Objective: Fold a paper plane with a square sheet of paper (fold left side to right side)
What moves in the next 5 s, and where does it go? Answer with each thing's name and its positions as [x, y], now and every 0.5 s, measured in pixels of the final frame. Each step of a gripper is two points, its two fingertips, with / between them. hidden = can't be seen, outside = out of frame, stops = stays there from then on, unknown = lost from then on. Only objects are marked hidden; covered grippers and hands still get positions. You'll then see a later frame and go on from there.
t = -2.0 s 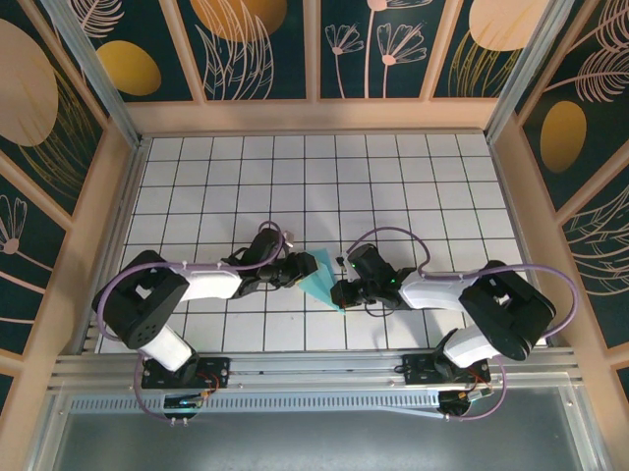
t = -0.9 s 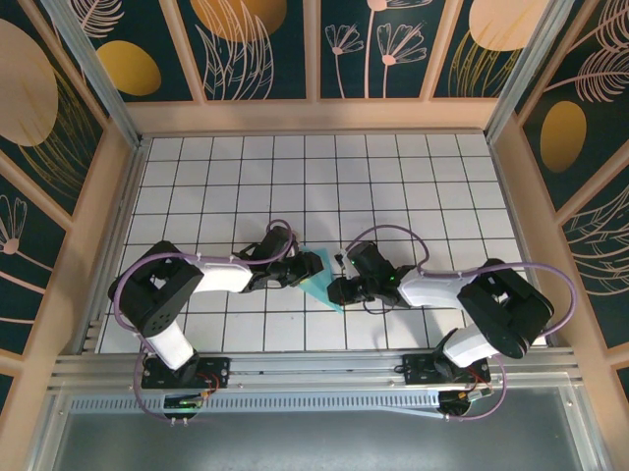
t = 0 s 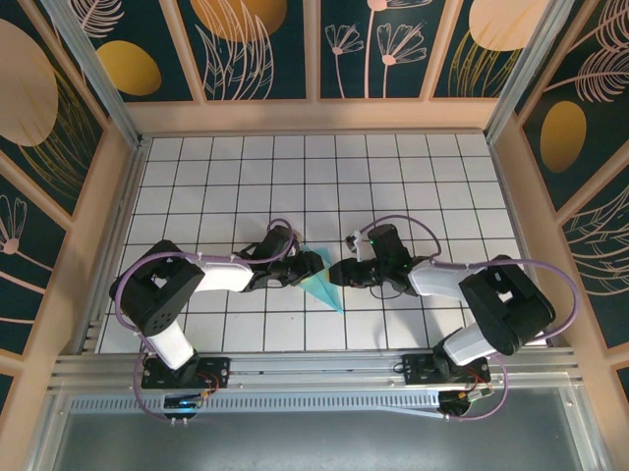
robot's left gripper: [312, 273]/[322, 267] [312, 273]/[322, 267] [312, 273]/[322, 267] [312, 273]/[322, 267] [311, 273]/[322, 267] [312, 263]/[317, 260] [324, 267]/[324, 267] [317, 271]/[317, 271] stops
robot's right gripper: [327, 278]/[335, 279] [329, 280]/[333, 280] [334, 283]/[334, 283] [334, 283]/[334, 283] [333, 283]/[334, 284] [333, 284]/[333, 284] [333, 283]/[333, 283] [332, 283]/[332, 283] [332, 279]/[335, 279] [333, 278]/[333, 278] [326, 295]/[326, 295]

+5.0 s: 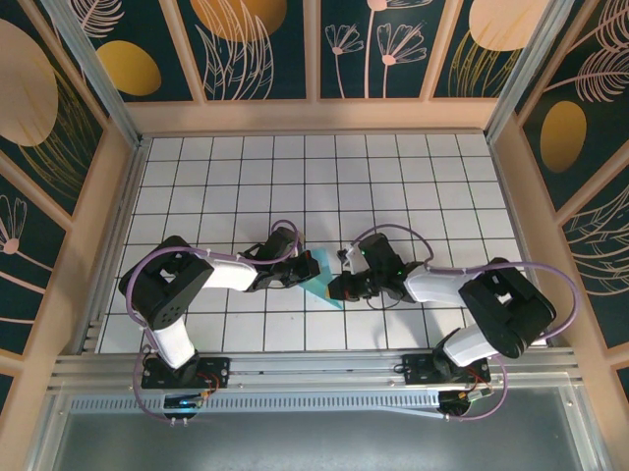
robot's right gripper: [326, 295]/[326, 295] [328, 303]/[328, 303] [328, 307]/[328, 307] [329, 294]/[329, 294] [326, 294]/[326, 294] [326, 301]/[326, 301] [325, 303]/[325, 303] [327, 300]/[327, 300] [332, 308]/[332, 308] stops

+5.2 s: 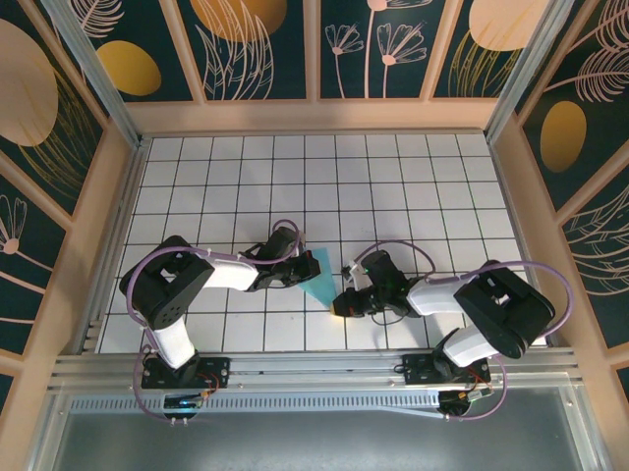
robot's left gripper: [317, 271]/[317, 271] [317, 271]/[317, 271] [318, 270]/[318, 270] [318, 270]/[318, 270] [318, 270]/[318, 270] [323, 262]/[323, 262] [326, 274]/[326, 274] [322, 274]/[322, 274] [317, 268]/[317, 268] [305, 255]/[305, 255] [289, 238]/[289, 238]
robot's right gripper: [332, 312]/[332, 312] [332, 296]/[332, 296] [327, 292]/[327, 292] [330, 297]/[330, 297] [330, 298]/[330, 298] [330, 298]/[330, 298] [329, 297]/[329, 297] [329, 298]/[329, 298] [328, 297]/[328, 297] stops

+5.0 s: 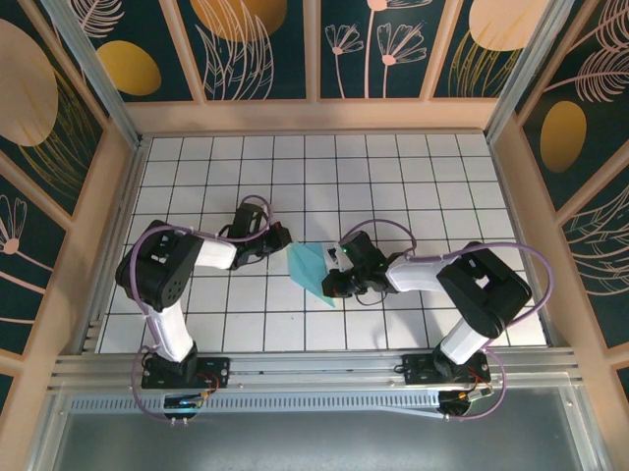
robot's left gripper: [289, 237]/[289, 237] [292, 243]/[292, 243] [313, 264]/[313, 264] stops

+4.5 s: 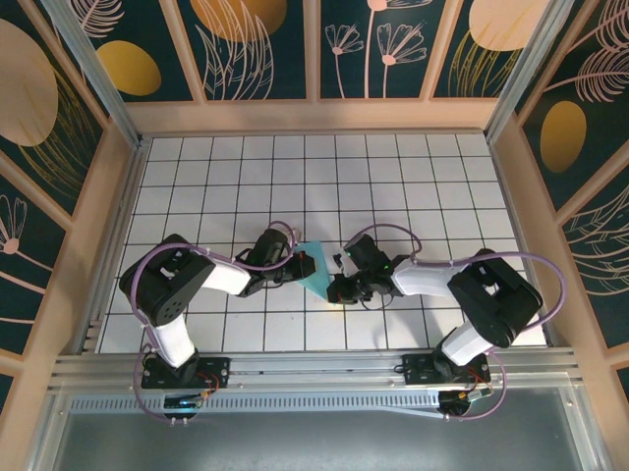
robot's right gripper: [328, 300]/[329, 300] [328, 302]/[328, 302] [327, 296]/[327, 296] [327, 298]/[327, 298] [326, 302]/[326, 302] [331, 313]/[331, 313] [327, 293]/[327, 293] [317, 283]/[317, 283] [316, 290]/[317, 290] [328, 307]/[328, 307] [322, 280]/[324, 280]

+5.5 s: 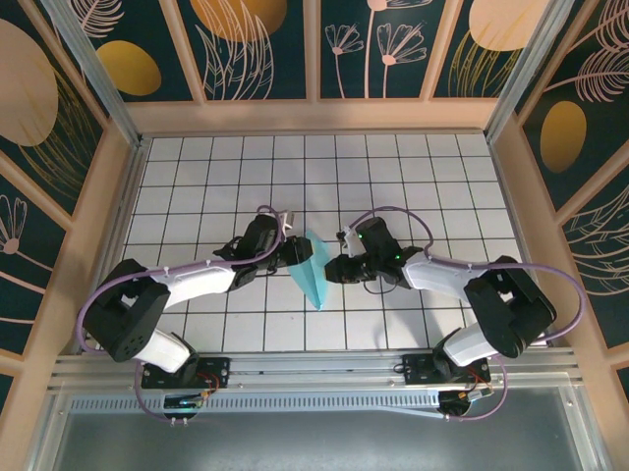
robot's left gripper: [306, 248]/[311, 247] [301, 260]/[304, 259] [298, 270]/[299, 270] [300, 268]/[300, 268] [301, 263]/[301, 263] [318, 294]/[318, 294] [327, 295]/[327, 295] [323, 298]/[323, 298] stops
robot's right gripper: [324, 275]/[328, 275] [320, 273]/[322, 273] [314, 267]/[316, 267] [314, 268]/[316, 268] [316, 268]/[316, 268] [315, 269]/[316, 269] [315, 269]/[316, 269] [315, 269]/[316, 269] [317, 266]/[317, 266] [316, 265]/[316, 265] [315, 261]/[316, 261]

